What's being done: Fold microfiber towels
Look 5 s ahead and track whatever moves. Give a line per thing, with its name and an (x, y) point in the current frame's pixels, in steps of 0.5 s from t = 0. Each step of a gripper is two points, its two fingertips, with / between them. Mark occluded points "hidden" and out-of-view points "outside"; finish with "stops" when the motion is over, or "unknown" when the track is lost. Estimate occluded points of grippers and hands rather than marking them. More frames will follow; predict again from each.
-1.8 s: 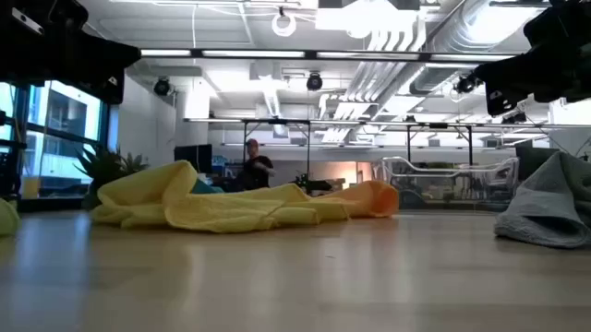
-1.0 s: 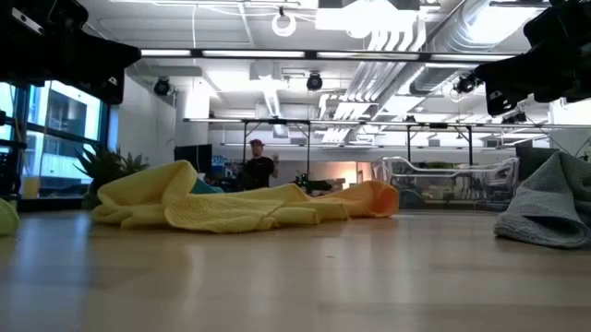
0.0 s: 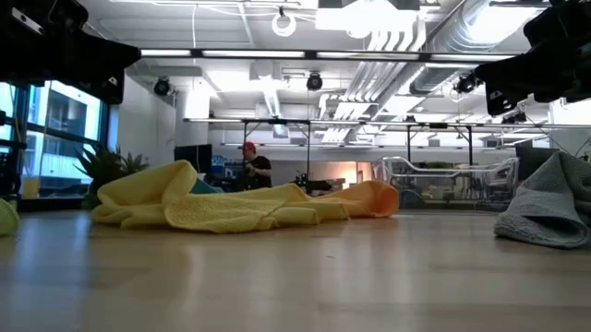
robot's left gripper: (138, 53)/(138, 52) (138, 53)/(138, 52) (138, 53)/(138, 52) (138, 53)/(138, 52) (138, 52)/(138, 52) outside outside outside outside outside (164, 94)/(164, 94)
robot's right gripper: (476, 75)/(476, 75) (476, 75)/(476, 75) (476, 75)/(476, 75) (476, 75)/(476, 75) (476, 75)/(476, 75) (476, 75)/(476, 75) (476, 75)/(476, 75) (476, 75)/(476, 75) outside outside (364, 0)/(364, 3)

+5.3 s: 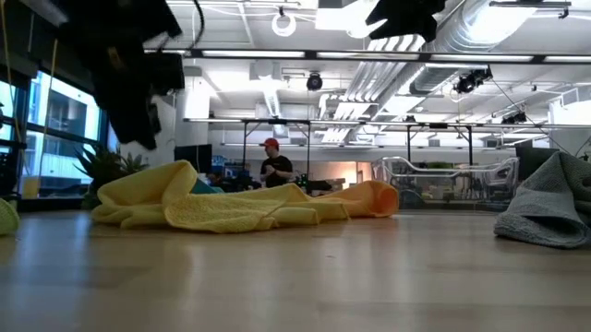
yellow microfiber towel: (212, 203) (212, 203) (212, 203) (212, 203) (212, 202) (212, 180) (220, 112) (220, 107) (83, 116) (74, 113) (46, 115)
robot's left gripper: (153, 151)/(153, 151) (143, 202)/(143, 202) (136, 204)/(141, 200) (138, 213)/(147, 209) (129, 219)/(130, 219) (184, 95)/(184, 95) outside outside outside outside outside
robot's right gripper: (365, 26)/(370, 39) (380, 50)/(387, 65) (380, 55)/(386, 68) (379, 58)/(386, 70) (378, 57)/(386, 70) outside/(350, 22) outside (291, 16)/(288, 47) (241, 54)/(239, 78) (196, 63)/(187, 89) (176, 122)/(171, 142)

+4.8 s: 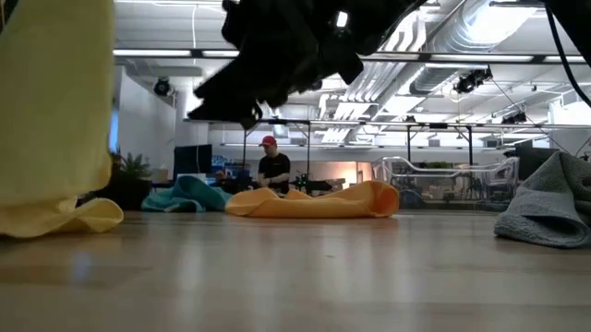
yellow microfiber towel: (46, 115) (46, 113) (42, 113) (44, 113) (42, 113) (41, 113) (41, 113) (64, 113) (163, 105) (256, 60) (251, 60)
robot's right gripper: (196, 103)/(190, 124) (128, 155)/(133, 173) (79, 157)/(93, 172) (112, 179)/(116, 189) (110, 185)/(118, 192) (99, 186)/(109, 192) (97, 183)/(101, 185) (147, 169)/(147, 169) (265, 46)/(265, 46) outside outside

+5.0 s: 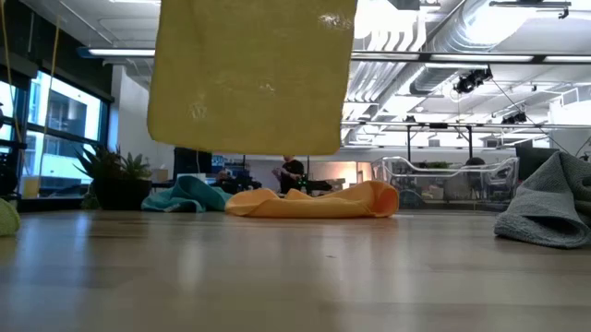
yellow microfiber towel: (251, 60) (251, 111) (232, 130) (229, 134) (226, 138) (233, 141) (232, 150) (213, 161) (215, 153) (226, 154) (229, 155)
robot's left gripper: outside outside (177, 12)/(177, 12) outside (207, 32)/(207, 32) outside (173, 78)/(173, 78) (208, 52)/(208, 52) (210, 53)/(210, 53) (243, 48)/(243, 48) (242, 52)/(242, 52)
robot's right gripper: outside (381, 32)/(381, 32) (386, 20)/(386, 21) (373, 31)/(373, 31) (361, 39)/(361, 39) outside (385, 43)/(385, 43) (361, 104)/(356, 114) (254, 133)/(272, 151) (230, 133)/(251, 151) (209, 132)/(231, 145)

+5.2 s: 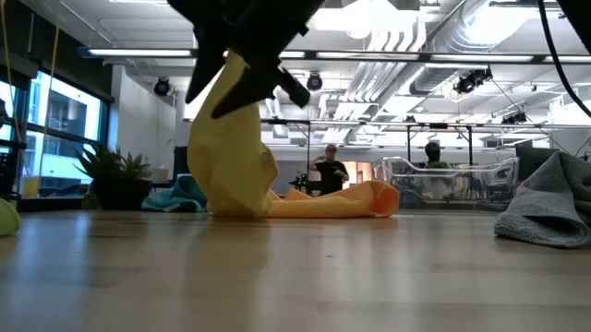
yellow microfiber towel: (229, 155) (229, 155) (228, 155) (217, 168) (204, 193) (205, 200) (205, 200) (205, 200) (206, 199) (233, 167) (244, 119)
robot's left gripper: (242, 54)/(242, 54) (242, 54)/(242, 54) (239, 56)/(239, 56) (228, 73)/(228, 73) (181, 148)/(181, 148) (178, 170)/(178, 170) (184, 169)/(184, 169) (185, 169)/(185, 169) (184, 169)/(184, 169) (170, 146)/(170, 146) (185, 43)/(185, 43)
robot's right gripper: (189, 103)/(211, 116) (184, 127)/(185, 127) (240, 153)/(240, 153) (300, 167)/(300, 167) (278, 168)/(278, 168) (213, 172)/(213, 172) (216, 176)/(207, 170) (237, 227)/(224, 213) (236, 225)/(235, 224) (242, 108)/(242, 108) (289, 9)/(289, 9)

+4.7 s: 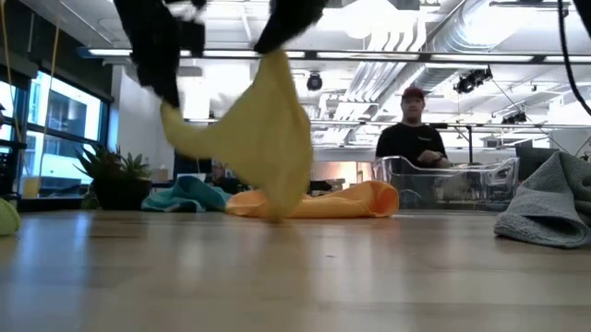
yellow microfiber towel: (260, 136) (234, 108) (247, 88) (249, 96) (252, 105) (250, 117) (245, 132) (240, 148) (229, 157) (217, 166) (222, 192)
robot's left gripper: (177, 105)/(177, 105) (185, 19)/(185, 19) (174, 7)/(174, 6) (175, 9)/(175, 9) (187, 12)/(187, 12) (197, 32)/(197, 32) (181, 70)/(181, 70) (127, 102)/(127, 102) (52, 112)/(52, 112) outside outside
robot's right gripper: (260, 48)/(260, 48) (302, 5)/(302, 5) outside (343, 5)/(343, 5) (346, 18)/(346, 18) (345, 43)/(345, 43) (343, 46)/(343, 46) (351, 67)/(351, 67) (358, 116)/(358, 116) (430, 53)/(430, 53) (419, 115)/(419, 115)

